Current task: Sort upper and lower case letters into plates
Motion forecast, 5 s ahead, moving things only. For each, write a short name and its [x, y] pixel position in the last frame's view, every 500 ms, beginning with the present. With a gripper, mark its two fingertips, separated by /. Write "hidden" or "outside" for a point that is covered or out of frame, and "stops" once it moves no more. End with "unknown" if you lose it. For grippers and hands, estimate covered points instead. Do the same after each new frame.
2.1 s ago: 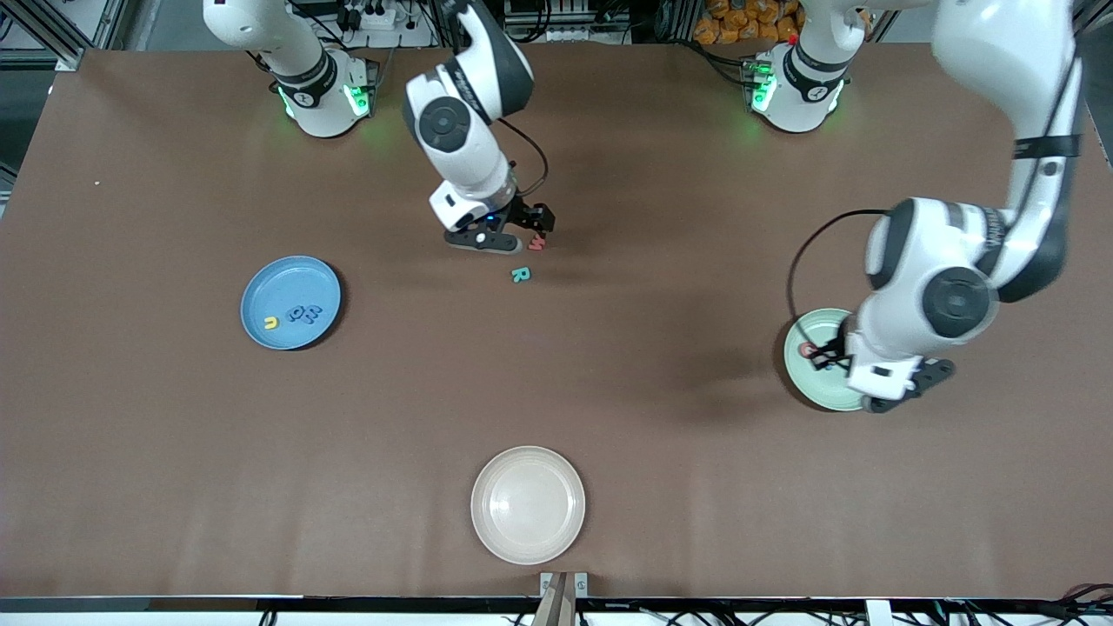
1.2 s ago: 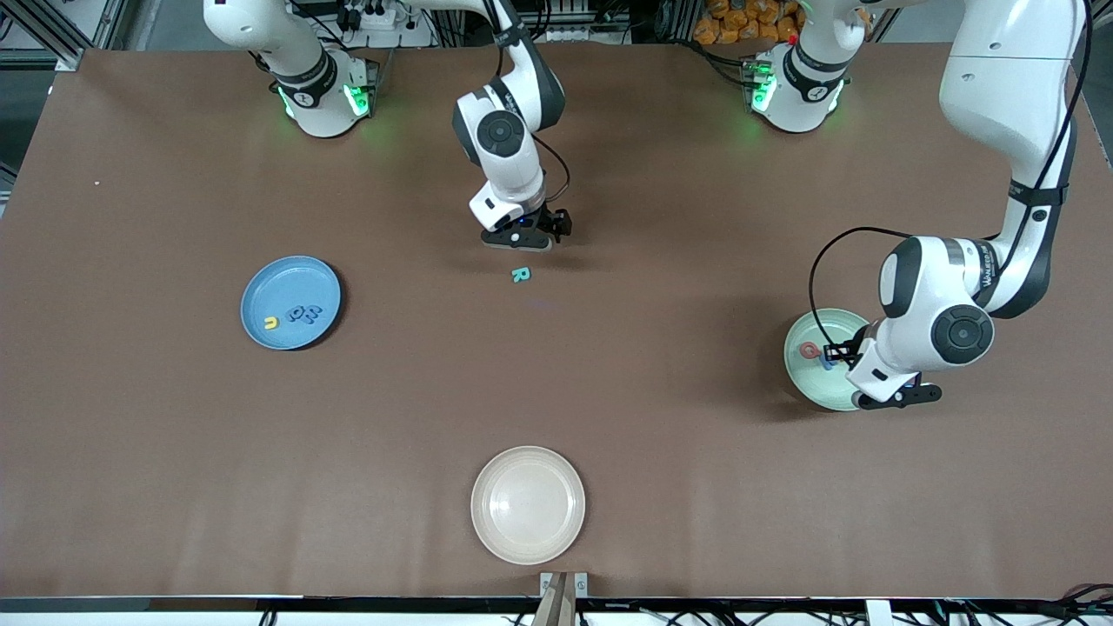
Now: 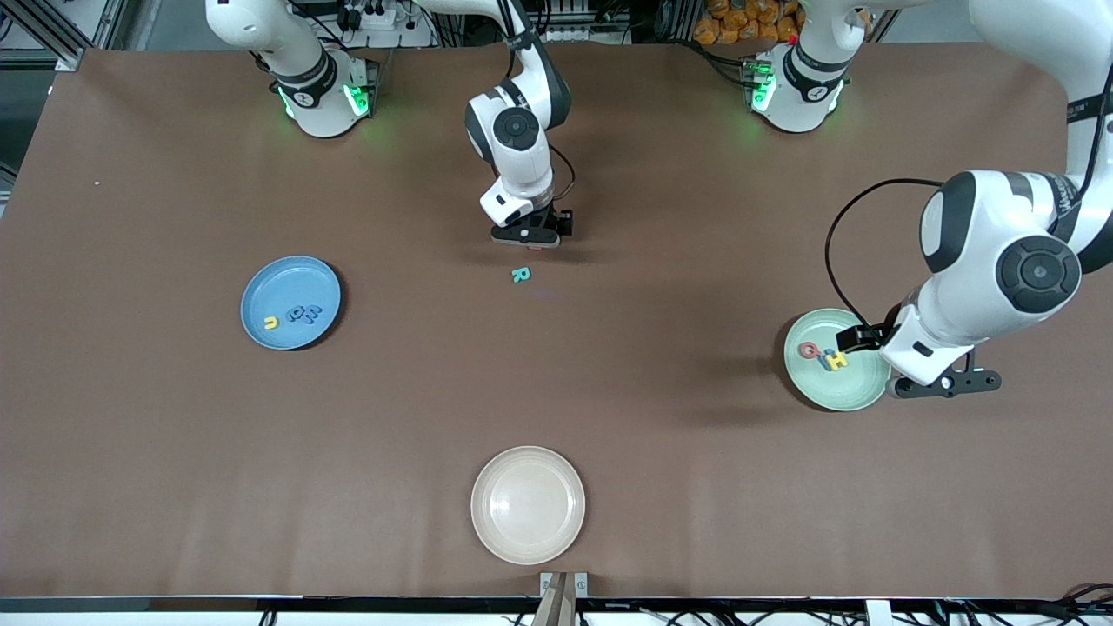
robot's left gripper: [849, 349]/[906, 342] [830, 341]/[889, 338] [841, 322]/[903, 318] [859, 299]/[924, 294] [891, 268]/[960, 260] [912, 254]/[982, 247] [915, 252]/[985, 245] [906, 251]/[976, 245] [905, 251]/[976, 245] [902, 250]/[972, 245] [855, 241]/[924, 242]
robot's right gripper: [523, 236]/[559, 239] [529, 238]/[557, 240] [531, 238]/[556, 240] [533, 239]/[556, 241] [535, 239]/[555, 241] [530, 246]/[550, 248] [530, 248]/[547, 251] [532, 243]/[550, 246] [536, 241]/[549, 244] [534, 242]/[546, 245] [497, 261]/[510, 264]

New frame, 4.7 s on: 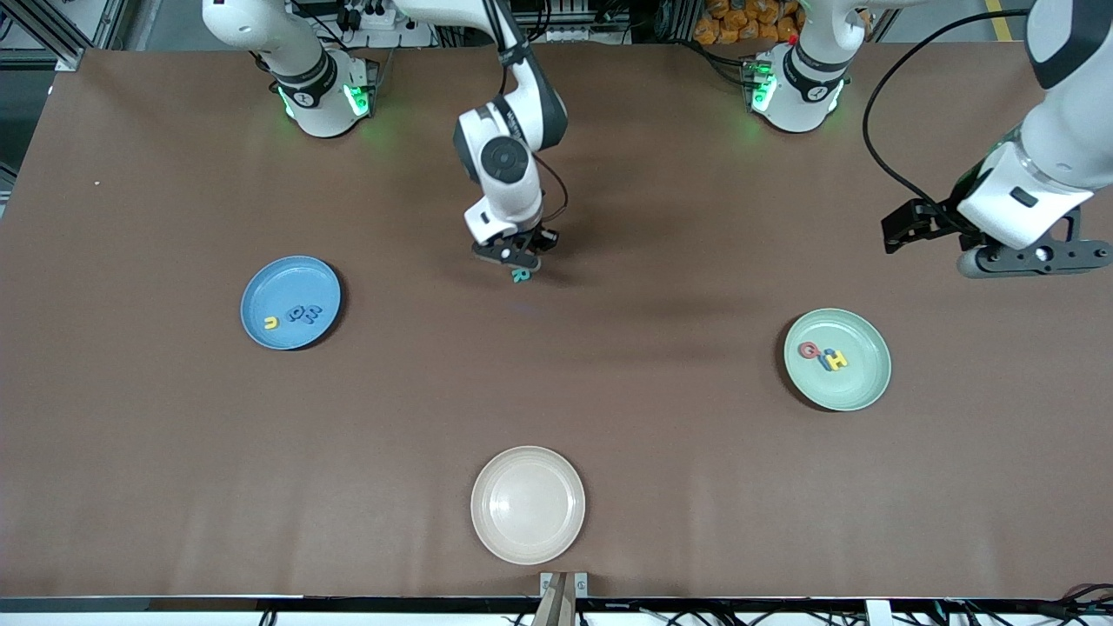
robot's left gripper: [889, 248]/[958, 245] [811, 236]/[878, 242] [746, 260]/[807, 270] [666, 273]/[724, 274] [614, 268]/[667, 256] [585, 275]/[626, 247] [558, 293]/[580, 252] [547, 306]/[550, 262] [534, 303]/[529, 261] [524, 295]/[518, 256] [519, 287]/[514, 248]
robot's right gripper: [522, 246]/[535, 249] [469, 268]/[483, 269] [383, 283]/[398, 284] [298, 302]/[313, 302] [276, 300]/[291, 299] [240, 294]/[254, 292] [231, 295]/[253, 290] [215, 297]/[263, 287] [217, 298]/[265, 289] [204, 295]/[253, 288] [202, 296]/[246, 290]

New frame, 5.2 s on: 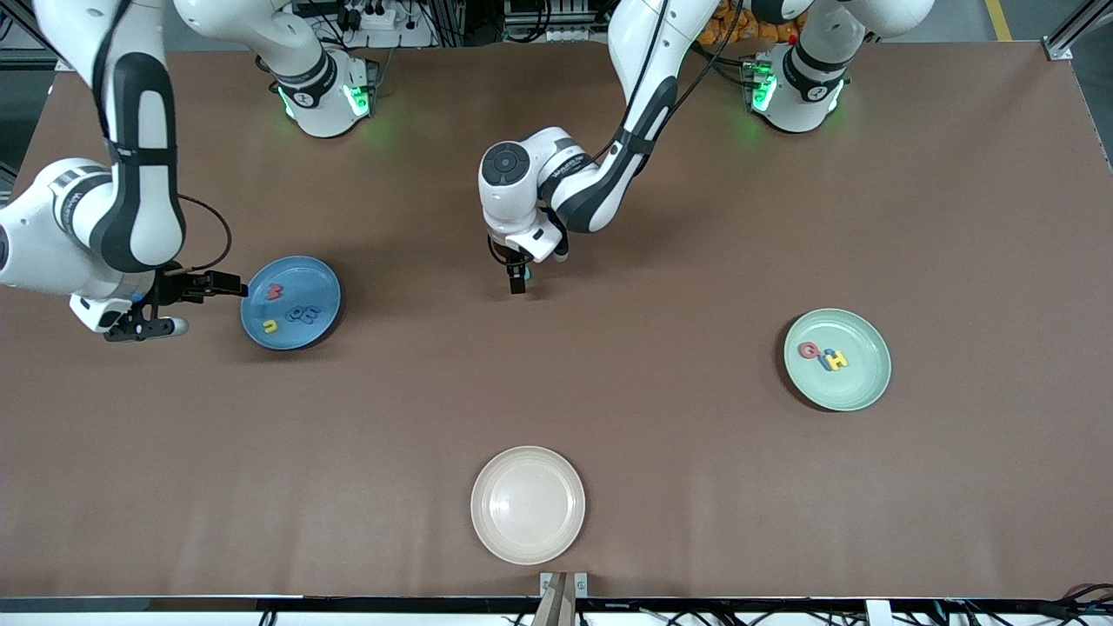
teal letter R: hidden hidden hidden [522, 275] hidden hidden hidden hidden hidden [802, 370] [802, 370]
robot's left gripper: [517, 287]/[513, 249] [519, 289]/[515, 251] [517, 285]/[515, 262] [520, 287]/[521, 275] [558, 323]/[562, 310] [632, 350]/[642, 339] [765, 351]/[779, 344] [831, 354]/[845, 349] [832, 359]/[852, 354] [848, 362]/[900, 352] [899, 309]/[961, 300]
robot's right gripper: [205, 297]/[246, 291] [199, 299]/[240, 296] [187, 284]/[234, 287] [143, 255]/[198, 263] [107, 251]/[170, 254] [94, 253]/[158, 255] stops

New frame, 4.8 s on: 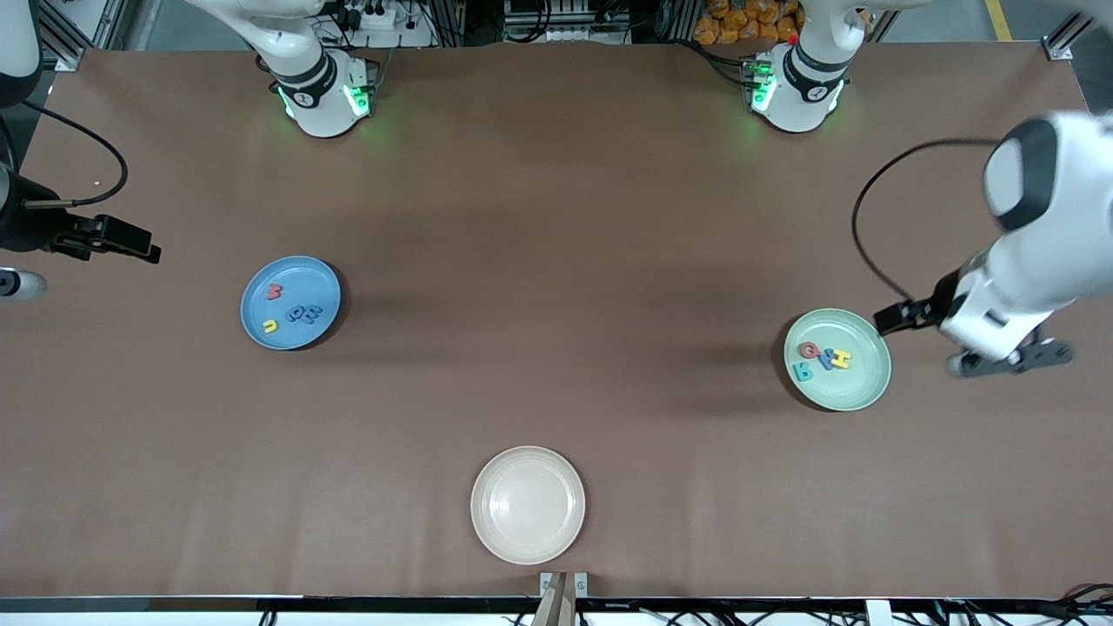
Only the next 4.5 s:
robot's left gripper: [880, 332]/[939, 323] [925, 249]/[996, 244] [955, 215]/[1032, 211] [957, 209]/[1035, 205] stops
robot's right gripper: [94, 254]/[157, 257] [94, 254]/[158, 257] [94, 254]/[158, 257] [94, 254]/[158, 257] [94, 255]/[158, 257] [91, 255]/[156, 258] [69, 248]/[135, 253] [60, 237]/[125, 244] [80, 221]/[143, 227] [83, 227]/[147, 232]

